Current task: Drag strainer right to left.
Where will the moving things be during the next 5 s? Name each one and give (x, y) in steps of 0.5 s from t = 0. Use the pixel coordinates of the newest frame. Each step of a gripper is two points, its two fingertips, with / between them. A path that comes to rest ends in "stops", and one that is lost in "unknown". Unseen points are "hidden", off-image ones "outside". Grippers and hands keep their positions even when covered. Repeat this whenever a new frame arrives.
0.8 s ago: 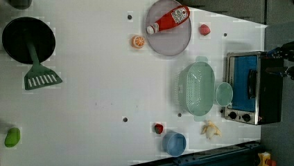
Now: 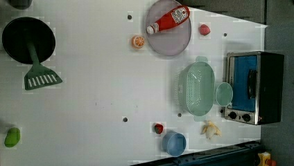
green oval strainer: (196, 89) (196, 89) (196, 89) (191, 89) (186, 87) (181, 87) (176, 89) (167, 91) (157, 92) (149, 90) (136, 89)
black robot gripper: outside outside (187, 80)/(187, 98) (180, 75)/(180, 94) (178, 77)/(178, 96) (174, 79)/(175, 98) (169, 79)/(170, 98) (159, 81)/(160, 101) (148, 82)/(150, 102) (139, 78)/(140, 98) (124, 76)/(125, 98)

